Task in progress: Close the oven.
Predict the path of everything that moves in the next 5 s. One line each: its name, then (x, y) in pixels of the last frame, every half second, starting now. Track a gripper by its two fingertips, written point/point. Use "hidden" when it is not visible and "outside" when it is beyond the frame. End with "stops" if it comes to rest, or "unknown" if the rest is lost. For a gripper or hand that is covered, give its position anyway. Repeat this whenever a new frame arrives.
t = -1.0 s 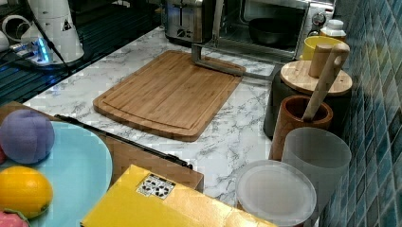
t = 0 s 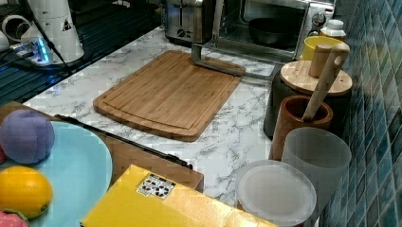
toaster oven glass door: (242, 58) (242, 58) (242, 58) (242, 58) (242, 58) (242, 58) (242, 58) (242, 58) (242, 58) (245, 50) (250, 37)
robot gripper: outside outside (217, 43)/(230, 45) (217, 50)/(229, 54) (217, 63)/(228, 68) (220, 66)/(230, 71) (225, 62)/(234, 66) (228, 59)/(237, 62) (227, 59)/(235, 62) (231, 47)/(239, 49) (240, 26)/(246, 28)

